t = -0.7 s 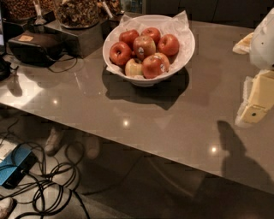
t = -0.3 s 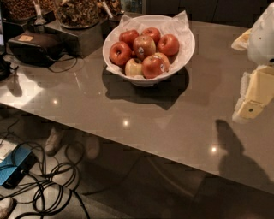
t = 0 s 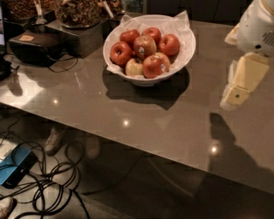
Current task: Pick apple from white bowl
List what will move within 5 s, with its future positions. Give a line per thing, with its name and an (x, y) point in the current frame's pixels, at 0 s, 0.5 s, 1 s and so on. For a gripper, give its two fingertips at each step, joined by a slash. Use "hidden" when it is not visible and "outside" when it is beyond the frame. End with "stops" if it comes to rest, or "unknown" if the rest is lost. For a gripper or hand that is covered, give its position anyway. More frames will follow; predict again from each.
robot gripper: (224, 107)/(226, 41) (213, 94)/(219, 33) (176, 68)/(190, 14) (172, 64)/(187, 11) (161, 54)/(183, 9) (148, 41)/(178, 7) (140, 36)/(172, 8) (136, 36)/(165, 11) (133, 38)/(161, 14) (132, 43)/(158, 19) (132, 47)/(158, 23)

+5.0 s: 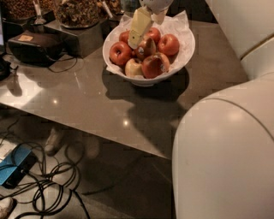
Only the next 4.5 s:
red apple with sticker: (144, 47) (144, 47) (144, 47) (144, 47) (144, 47) (145, 47) (145, 47) (144, 47) (146, 41) (150, 30)
robot gripper: (132, 47)/(158, 23) (131, 49)/(156, 26) (130, 52)/(154, 30) (130, 54)/(154, 33) (132, 56)/(155, 35) (133, 58)/(154, 40) (137, 62)/(152, 46) (137, 61)/(151, 46) (139, 55)/(153, 39) (142, 46)/(157, 29)

